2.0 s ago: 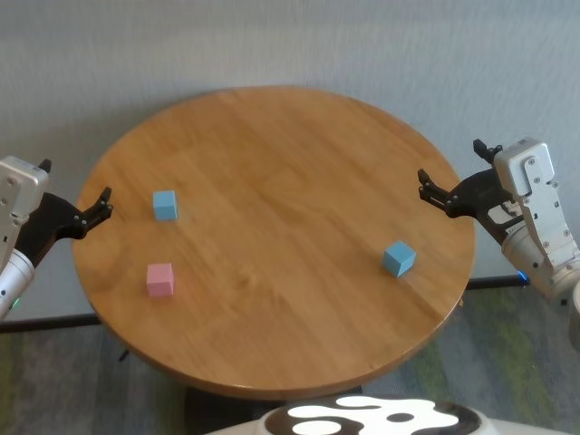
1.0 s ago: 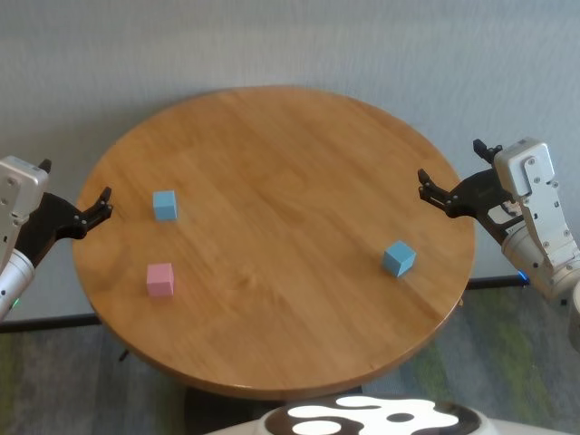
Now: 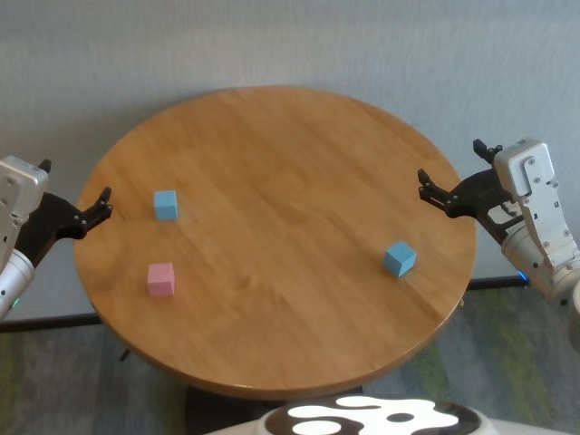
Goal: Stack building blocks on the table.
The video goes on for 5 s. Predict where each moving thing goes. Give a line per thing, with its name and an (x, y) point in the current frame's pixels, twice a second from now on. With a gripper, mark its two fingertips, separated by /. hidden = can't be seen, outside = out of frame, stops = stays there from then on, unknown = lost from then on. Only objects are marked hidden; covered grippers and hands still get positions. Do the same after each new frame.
left gripper: (48, 161)/(109, 188) (63, 183)/(121, 209) (96, 213)/(151, 230) (134, 242)/(187, 258) (136, 254)/(189, 270) (131, 261)/(185, 273) (133, 260)/(187, 271) stops

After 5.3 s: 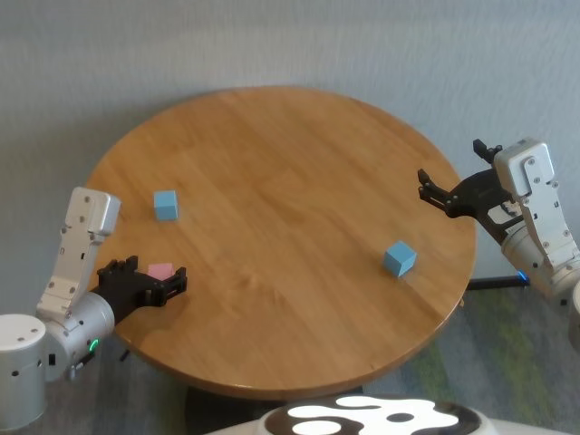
pink cube: (160, 279) (157, 277) (156, 275) (162, 273) (178, 266) (194, 260) (223, 251) (238, 254) (245, 259) (252, 259) (260, 258)
left gripper: (135, 257)/(183, 268) (143, 259)/(176, 267) (146, 259)/(172, 266) (153, 256)/(179, 264) (170, 249)/(195, 259) (187, 242)/(211, 255) (219, 233)/(241, 247) (234, 236)/(256, 252) (241, 240)/(262, 257) (248, 240)/(269, 257) (256, 240)/(276, 256)

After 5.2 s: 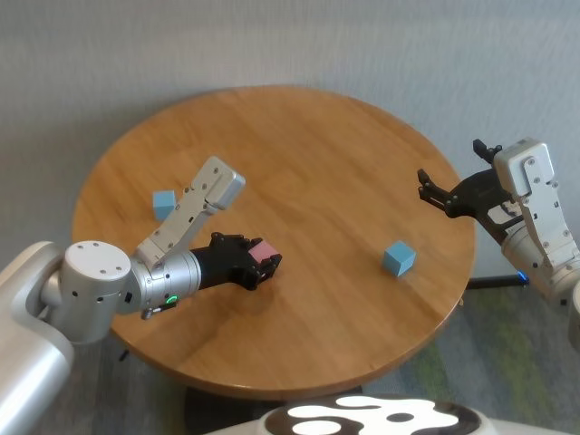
left gripper: (259, 239)/(279, 256) (260, 238)/(281, 257) (255, 227)/(288, 256) (225, 170)/(272, 198) (188, 176)/(238, 195) (145, 174)/(200, 189) (124, 172)/(182, 185) (159, 172)/(212, 189) (194, 175)/(244, 196) (200, 174)/(248, 196) (204, 173)/(251, 197)
right gripper: (420, 171)/(477, 141) (420, 171)/(477, 141) (420, 171)/(477, 141) (420, 171)/(477, 141) (420, 171)/(477, 141) (420, 171)/(477, 141) (420, 171)/(477, 141) (420, 171)/(477, 141) (420, 171)/(477, 141) (420, 171)/(477, 141) (418, 192)/(472, 162)

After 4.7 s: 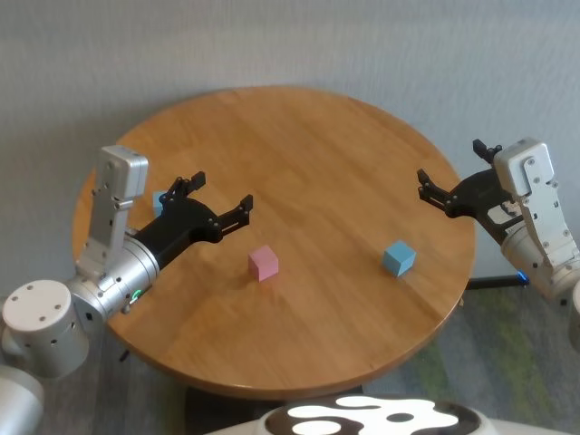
right gripper: (420, 171)/(477, 141) (417, 206)/(468, 175) (413, 240)/(459, 209) (405, 253)/(449, 221) (395, 259)/(438, 228) (385, 266)/(427, 235) (383, 266)/(424, 237) (378, 265)/(419, 237) (378, 264)/(417, 237) (379, 262)/(414, 238) (384, 257)/(409, 241)

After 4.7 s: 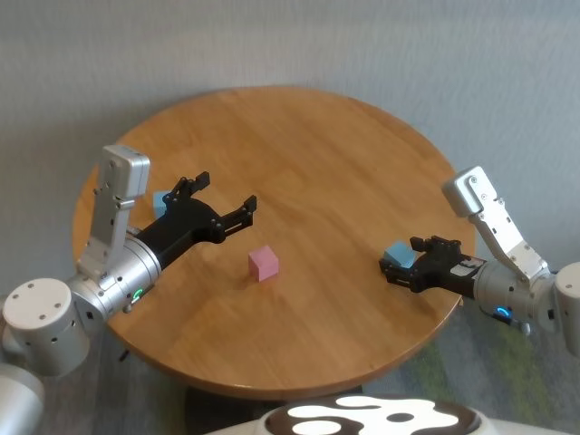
blue cube: (399, 258) (401, 257) (401, 257) (363, 245) (324, 239) (295, 243) (281, 245) (268, 247) stops
right gripper: (382, 260)/(411, 239) (386, 256)/(407, 242) (386, 256)/(407, 242) (348, 245)/(370, 230) (309, 240)/(331, 224) (280, 243)/(301, 227) (267, 246)/(287, 229) (254, 248)/(274, 230) stops

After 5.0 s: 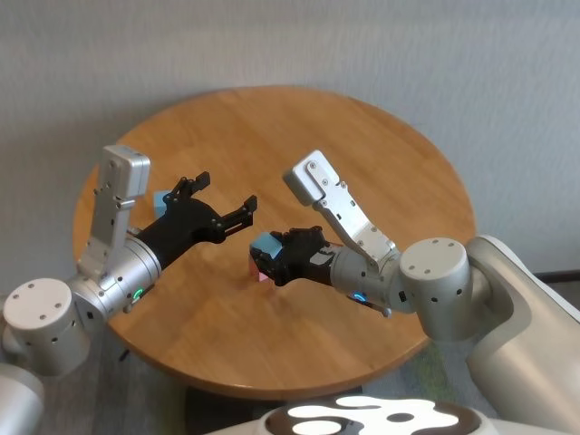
left gripper: (207, 173)/(254, 198) (207, 173)/(254, 198) (207, 173)/(254, 198) (207, 173)/(254, 198) (207, 173)/(254, 198) (207, 173)/(254, 198) (207, 173)/(254, 198) (207, 173)/(254, 198) (207, 173)/(254, 198) (198, 174)/(246, 197) (178, 175)/(228, 194)
right gripper: (251, 249)/(272, 233) (249, 249)/(270, 233) (246, 254)/(273, 230) (245, 253)/(279, 224) (250, 245)/(287, 213) (254, 238)/(295, 202) (269, 215)/(314, 181) (301, 169)/(350, 137) (320, 144)/(374, 109) (327, 138)/(382, 102) (325, 140)/(380, 104)

